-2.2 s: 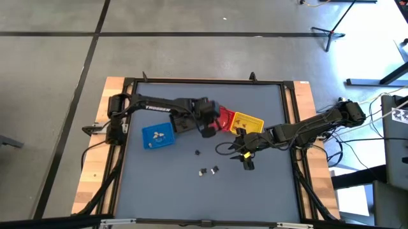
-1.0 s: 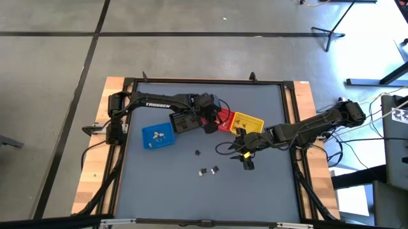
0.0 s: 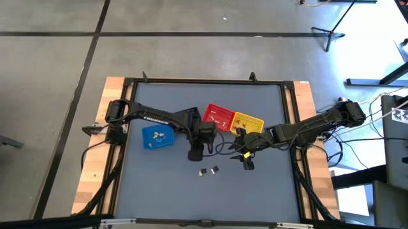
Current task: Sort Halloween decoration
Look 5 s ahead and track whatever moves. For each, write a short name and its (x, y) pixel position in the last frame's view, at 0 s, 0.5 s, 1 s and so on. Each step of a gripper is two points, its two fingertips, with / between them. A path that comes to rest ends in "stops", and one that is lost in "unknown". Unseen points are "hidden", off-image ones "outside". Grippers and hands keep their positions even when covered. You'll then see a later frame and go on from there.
robot's left gripper: (203, 145)/(202, 149) (203, 156)/(201, 162) (206, 169)/(202, 177) (204, 173)/(201, 180) (203, 171)/(200, 178) (203, 171)/(201, 176) (202, 174)/(201, 176) (203, 175)/(202, 176) (209, 175)/(208, 177) (203, 164)/(203, 166) (197, 152)/(197, 153)

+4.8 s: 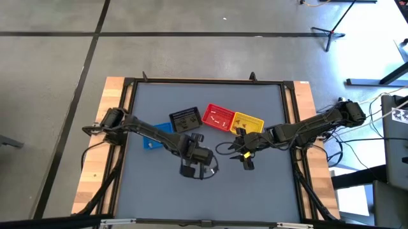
robot's left gripper: (198, 156)/(198, 158) (196, 153)/(196, 155) (194, 161)/(195, 166) (194, 170)/(195, 176) (193, 166)/(194, 172) (191, 166)/(191, 172) (191, 169)/(191, 170) (191, 168)/(191, 169) (193, 166)/(193, 167) (185, 155)/(185, 156) (162, 138)/(163, 138)

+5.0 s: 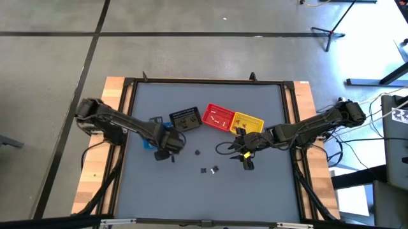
robot's left gripper: (162, 138)/(163, 138) (151, 134)/(152, 137) (156, 127)/(158, 132) (171, 132)/(173, 137) (180, 135)/(181, 140) stops
robot's right gripper: (229, 158)/(228, 149) (227, 158)/(225, 149) (222, 157)/(220, 148) (219, 162)/(218, 153) (217, 164)/(218, 155) (218, 170)/(221, 162) (216, 170)/(218, 162) (213, 171)/(216, 164) (215, 170)/(218, 163) (216, 170)/(218, 162) (219, 169)/(221, 161)

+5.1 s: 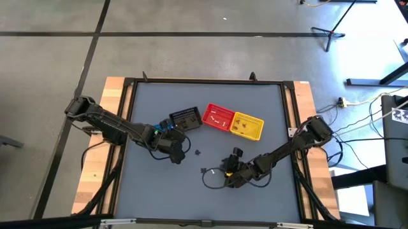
robot's right gripper: (220, 168)/(222, 161) (221, 172)/(222, 164) (222, 172)/(223, 165) (222, 170)/(223, 166) (222, 170)/(222, 167) (215, 173)/(215, 169) (214, 175)/(213, 171) (216, 175)/(215, 171) (215, 172)/(214, 168) (217, 176)/(214, 168) (218, 178)/(214, 170)

